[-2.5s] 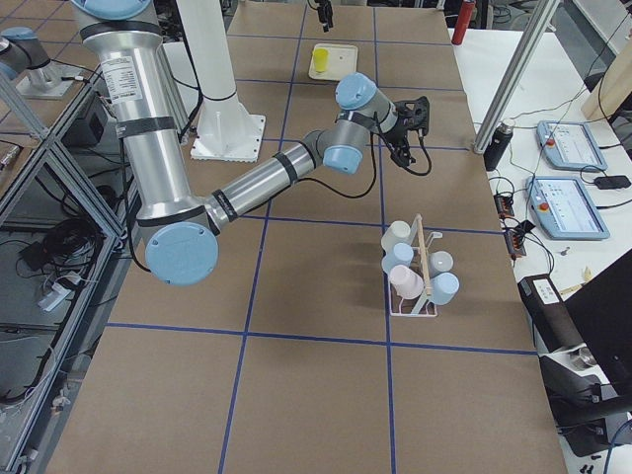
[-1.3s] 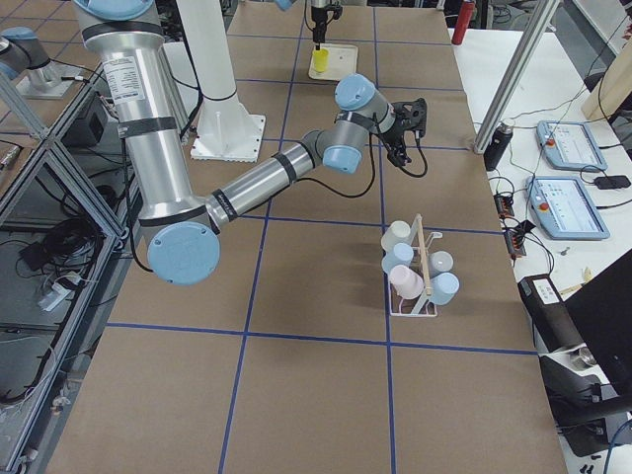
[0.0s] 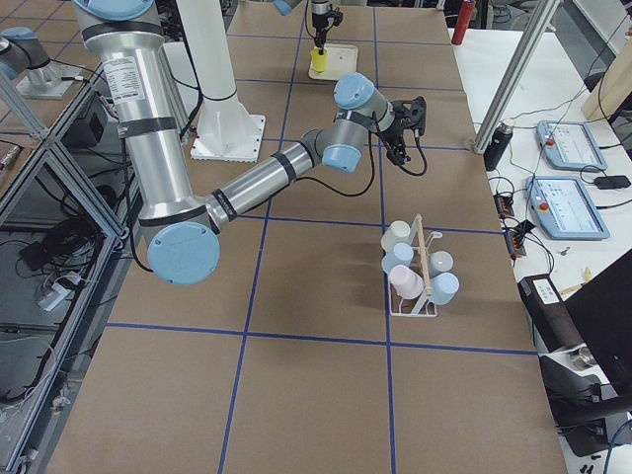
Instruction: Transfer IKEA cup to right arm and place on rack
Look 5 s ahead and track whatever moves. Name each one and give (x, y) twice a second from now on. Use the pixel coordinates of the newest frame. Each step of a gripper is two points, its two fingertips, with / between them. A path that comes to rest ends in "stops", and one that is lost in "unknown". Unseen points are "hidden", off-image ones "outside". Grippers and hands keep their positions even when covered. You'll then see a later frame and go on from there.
yellow cup: (319, 59) (340, 49) (361, 39) (375, 38) (388, 36) (397, 36) (390, 41) (386, 49) (381, 58) (378, 62) (375, 65)
robot's left gripper: (320, 52)/(320, 53) (331, 42)/(331, 42) (360, 33)/(360, 33) (378, 39)/(378, 39) (387, 43)/(388, 43) (392, 39)/(393, 39) (383, 48)/(384, 47) (378, 59)/(378, 58) (371, 66)/(371, 66) (365, 71)/(365, 70) (363, 72)/(363, 71)
robot's right gripper: (410, 129)/(408, 159) (409, 126)/(408, 156) (405, 119)/(403, 148) (398, 102)/(394, 131) (386, 80)/(380, 109) (377, 62)/(371, 90) (378, 57)/(372, 84) stops

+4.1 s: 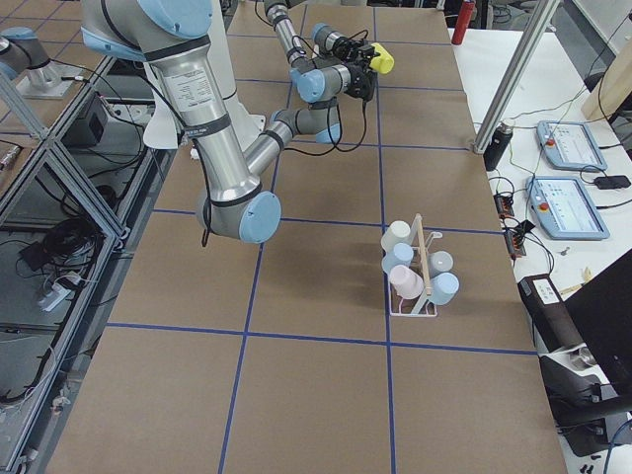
yellow cup: (380, 59) (378, 62) (375, 65) (373, 68) (373, 69) (373, 70) (374, 71) (380, 79) (400, 103) (420, 127) (438, 158)
robot's left gripper: (370, 67)/(370, 66) (364, 71)/(365, 70) (362, 72)/(363, 71) (361, 74)/(361, 73) (360, 74)/(361, 73) (361, 74)/(361, 74) (360, 77)/(362, 73) (354, 84)/(365, 61) (357, 80)/(368, 55) (365, 75)/(372, 50) (375, 64)/(377, 42)
robot's right gripper: (378, 55)/(372, 82) (378, 56)/(372, 83) (378, 56)/(372, 83) (378, 56)/(371, 82) (378, 57)/(372, 83) (378, 57)/(372, 83) (378, 60)/(374, 79) (379, 60)/(375, 79) (397, 68)/(392, 88) (425, 110)/(421, 131) (452, 157)/(450, 177)

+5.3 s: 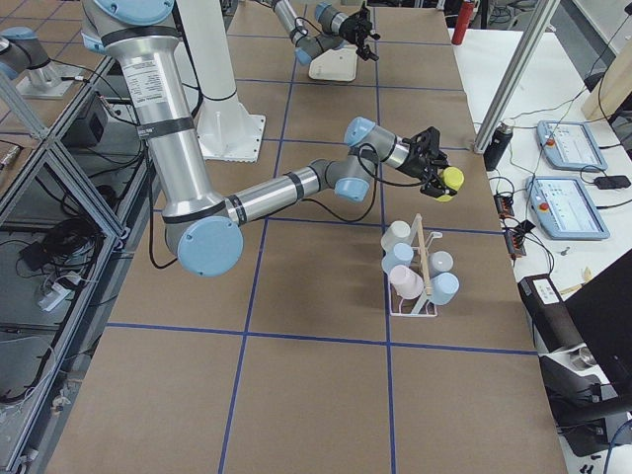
yellow cup: (448, 184) (446, 203) (444, 222) (441, 229) (437, 236) stops
robot's left gripper: (378, 54)/(379, 36) (377, 42)/(377, 30) (376, 42)/(377, 30) (376, 42)/(377, 30) (375, 42)/(377, 31) (375, 43)/(376, 31) (376, 31)/(375, 26) (378, 9)/(373, 13) outside/(365, 7) outside outside
robot's right gripper: (456, 179)/(456, 198) (455, 202)/(455, 219) (455, 214)/(456, 230) (454, 219)/(454, 235) (448, 218)/(449, 236) (443, 209)/(445, 232) (454, 199)/(460, 226) (434, 203)/(443, 232) (399, 239)/(412, 269) (373, 268)/(383, 299) (361, 284)/(369, 316)

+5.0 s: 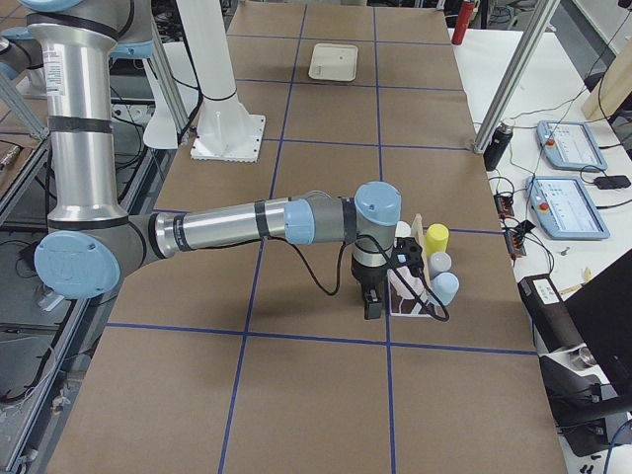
robot's right gripper: (361, 284)/(368, 316) (357, 287)/(363, 319) (356, 289)/(362, 321) (356, 286)/(362, 318) (352, 281)/(357, 314) (346, 287)/(349, 320) (342, 291)/(344, 325) (344, 284)/(345, 318) (346, 291)/(347, 326) (348, 288)/(350, 323) (345, 293)/(345, 329)

